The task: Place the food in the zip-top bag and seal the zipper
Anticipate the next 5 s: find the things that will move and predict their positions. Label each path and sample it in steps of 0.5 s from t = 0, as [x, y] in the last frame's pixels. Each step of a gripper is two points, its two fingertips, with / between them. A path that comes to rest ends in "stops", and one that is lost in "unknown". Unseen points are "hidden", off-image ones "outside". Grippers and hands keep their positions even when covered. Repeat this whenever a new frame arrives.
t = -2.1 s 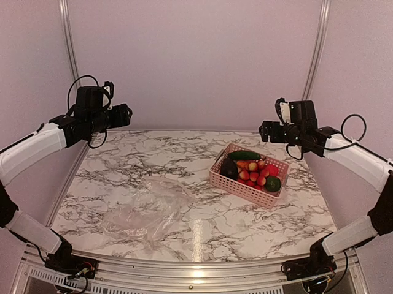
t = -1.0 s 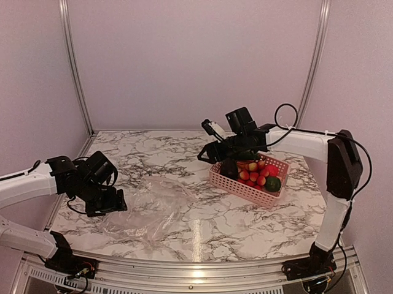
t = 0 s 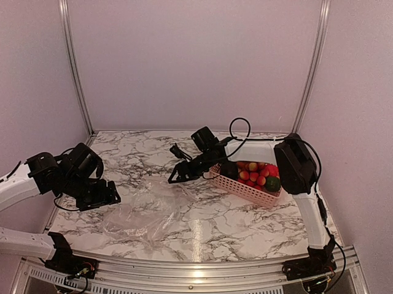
clear zip-top bag: [149, 209] [148, 203] [146, 158] [145, 164] [149, 181] [155, 179] [154, 167] [153, 144] [157, 144] [163, 147] [165, 153]
robot's left gripper: [99, 205]/[120, 200] [101, 185]/[122, 181] [93, 106]/[116, 98] [111, 142]/[130, 144] [120, 160]/[133, 166] [138, 162]/[147, 172] [140, 155]/[140, 155] [129, 127]/[129, 127] [158, 140]/[158, 140] [159, 140]/[161, 140] [172, 137]/[182, 139]
robot's right gripper: [169, 182]/[177, 181] [171, 183]/[171, 183] [158, 128]/[158, 128] [146, 203]/[146, 203] [151, 191]/[151, 191] [152, 188]/[152, 188] [159, 185]/[160, 177] [186, 110]/[202, 107] [179, 121]/[192, 125] [190, 131]/[190, 131] [188, 131]/[188, 131]

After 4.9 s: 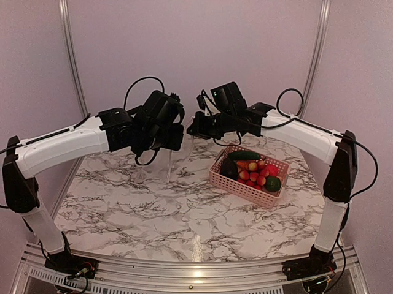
clear zip-top bag: [165, 153] [166, 153] [153, 143] [151, 157] [152, 156] [153, 159] [159, 164] [165, 163] [171, 158] [170, 159] [167, 158]
green cucumber: [244, 156] [244, 156] [244, 156] [244, 156] [244, 156] [243, 154] [236, 140] [227, 135] [213, 148] [197, 142] [168, 165]
robot's left gripper: [168, 134]/[180, 136] [172, 145]/[172, 145] [153, 138]/[153, 138] [151, 151]/[151, 151] [154, 151]/[154, 151] [155, 153]/[155, 153] [161, 157]/[161, 157] [179, 157]/[179, 157] [183, 154]/[183, 154] [186, 148]/[186, 148] [182, 140]/[182, 140]
robot's right gripper: [188, 132]/[188, 132] [187, 131]/[187, 131] [200, 126]/[211, 128] [249, 139]/[257, 142] [249, 149]/[260, 153] [247, 155]/[252, 157] [251, 133]/[256, 134] [241, 135]/[245, 137] [225, 151]/[229, 152] [205, 140]/[209, 142] [184, 140]/[198, 146]

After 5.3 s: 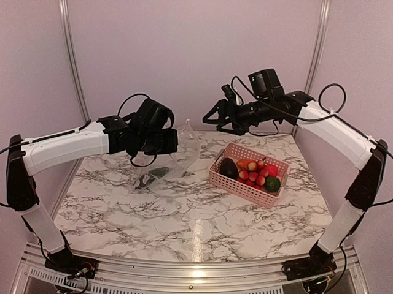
clear zip-top bag: [165, 158] [157, 157] [155, 158] [156, 159] [156, 162] [157, 164] [156, 161] [157, 154] [159, 148] [160, 149] [161, 152]
green cucumber: [152, 178] [147, 176] [144, 177] [143, 178] [142, 179] [143, 180] [148, 179] [152, 173] [152, 168] [151, 168] [154, 165]
dark purple eggplant: [228, 170] [228, 170] [227, 169] [228, 168] [217, 158] [192, 138] [184, 135] [169, 144] [155, 158] [152, 161] [153, 164]
robot's left gripper: [173, 144]/[173, 144] [155, 142]/[155, 142] [156, 148]/[156, 148] [155, 150]/[155, 150] [160, 151]/[160, 151] [171, 151]/[171, 151] [173, 141]/[173, 141] [164, 129]/[164, 129] [161, 132]/[161, 132] [158, 136]/[158, 136] [161, 140]/[161, 140]
robot's right gripper: [205, 120]/[218, 128] [228, 146]/[244, 151] [222, 162]/[238, 166] [221, 164]/[234, 168] [225, 143]/[238, 145] [189, 134]/[200, 135] [180, 134]/[192, 135] [168, 141]/[185, 137] [177, 125]/[195, 123] [239, 130]/[254, 134] [267, 156]/[275, 160]

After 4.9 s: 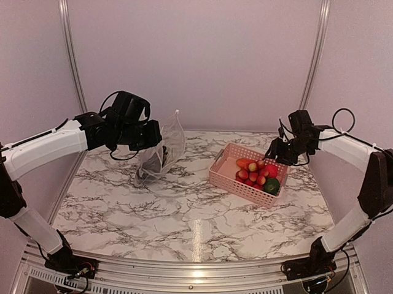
clear zip-top bag: [161, 151] [162, 153] [162, 154] [164, 155] [168, 156] [168, 155] [168, 153] [169, 154] [176, 155] [185, 159] [185, 158]
green cucumber: [154, 165] [155, 165] [156, 166] [156, 167] [158, 168] [158, 169] [160, 172] [162, 173] [174, 179] [192, 189] [192, 190]
dark purple eggplant: [152, 164] [153, 165] [153, 166] [155, 166] [159, 167] [160, 167] [161, 169] [162, 172] [171, 178] [185, 187] [185, 187]
bunch of red lychees: [252, 175] [252, 175] [253, 171] [251, 158] [225, 134] [198, 127] [192, 136] [185, 136] [182, 132] [178, 127] [173, 124]
robot's left gripper: [161, 138]/[161, 138] [162, 142]/[162, 142] [161, 144]/[161, 144] [164, 145]/[164, 145] [172, 145]/[172, 145] [176, 139]/[176, 139] [171, 130]/[171, 130] [175, 133]/[175, 133] [179, 130]/[179, 130] [179, 131]/[179, 131] [182, 136]/[182, 136]
robot's right gripper: [265, 155]/[275, 160] [261, 159]/[268, 163] [259, 161]/[261, 162] [258, 131]/[259, 131] [232, 103]/[232, 103] [205, 96]/[205, 97] [198, 109]/[198, 110] [172, 105]/[173, 105] [162, 107]/[162, 106] [163, 92]/[163, 92] [166, 88]/[167, 88]

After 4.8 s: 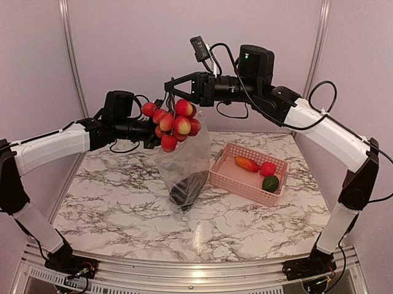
clear zip-top bag: [185, 160] [185, 156] [185, 156] [185, 154] [184, 156] [187, 154] [182, 156] [181, 155] [181, 154] [179, 154] [173, 154]
green cucumber: [193, 192] [192, 187] [184, 182] [179, 180] [179, 179] [180, 180] [178, 181] [177, 182] [176, 184] [176, 184] [173, 186]
dark purple eggplant: [185, 189] [185, 184] [178, 180] [175, 178] [175, 178] [176, 178] [170, 175] [169, 175] [168, 176] [168, 177] [163, 177]
bunch of red lychees: [172, 123] [176, 126] [187, 132] [190, 142] [189, 147] [190, 153] [185, 166] [184, 166] [182, 168] [182, 168] [177, 167]
robot's left gripper: [181, 135]/[181, 135] [185, 132]/[185, 132] [182, 130]/[182, 130] [178, 128]/[178, 128] [174, 132]/[174, 132] [177, 132]/[177, 132] [176, 132]/[176, 132] [178, 127]/[178, 127] [175, 127]/[179, 126] [165, 123]/[165, 123] [159, 121]/[159, 121]
robot's right gripper: [165, 88]/[165, 88] [178, 75]/[178, 75] [188, 101]/[188, 101] [189, 117]/[189, 117] [187, 121]/[187, 121] [184, 117]/[188, 117] [198, 96]/[210, 98] [188, 129]/[201, 130] [196, 127]/[196, 127] [190, 119]/[195, 120] [237, 113]/[245, 117]

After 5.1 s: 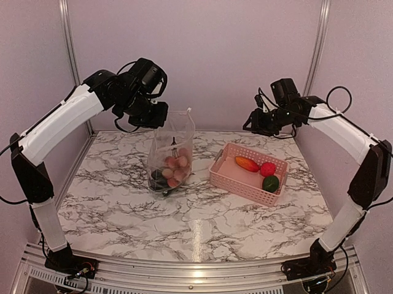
dark green avocado: [270, 184] [270, 184] [270, 184] [269, 180] [257, 158] [208, 110] [176, 134] [165, 164] stops
robot's left gripper: [161, 124]/[161, 124] [165, 127]/[165, 127] [166, 129]/[166, 129] [166, 131]/[166, 131] [167, 131]/[167, 131] [166, 130]/[166, 130] [163, 128]/[163, 128] [162, 130]/[162, 130] [164, 130]/[164, 130] [165, 133]/[165, 133] [164, 133]/[164, 133]
robot's right gripper: [243, 128]/[251, 131] [252, 164]/[268, 164] [257, 180]/[275, 176] [260, 185]/[277, 180] [252, 155]/[266, 153] [208, 103]/[219, 106] [170, 117]/[185, 117] [204, 104]/[223, 102] [247, 147]/[265, 147] [261, 162]/[278, 163] [262, 166]/[277, 168]

